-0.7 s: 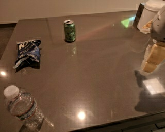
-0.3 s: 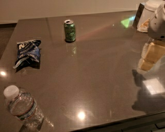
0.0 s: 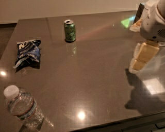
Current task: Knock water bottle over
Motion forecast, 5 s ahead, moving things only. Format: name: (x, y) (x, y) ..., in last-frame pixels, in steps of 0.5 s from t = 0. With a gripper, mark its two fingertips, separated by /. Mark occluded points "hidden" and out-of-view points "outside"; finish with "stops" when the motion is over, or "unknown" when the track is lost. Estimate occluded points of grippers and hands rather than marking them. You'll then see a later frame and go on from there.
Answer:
robot gripper: (133, 71)/(130, 29) (116, 75)/(112, 33) (101, 82)/(97, 39) (90, 89)/(86, 45) (80, 96)/(79, 51) (74, 104)/(72, 55) (70, 108)/(68, 57) (58, 117)/(57, 63) (46, 126)/(45, 70) (34, 131)/(35, 75) (22, 126)/(26, 83)

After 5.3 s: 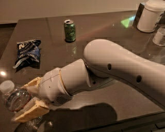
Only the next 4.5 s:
clear plastic water bottle: (21, 103) (23, 96) (28, 80) (34, 68) (45, 63) (57, 58) (64, 55) (70, 57) (75, 60) (78, 62)
robot gripper: (13, 120)/(20, 89) (16, 109)/(22, 83) (22, 93)/(29, 69) (30, 79)/(36, 58) (42, 73)/(46, 54) (54, 67)/(56, 50) (62, 64)/(63, 48) (68, 65)/(67, 50) (74, 68)/(71, 53) (77, 71)/(74, 55)

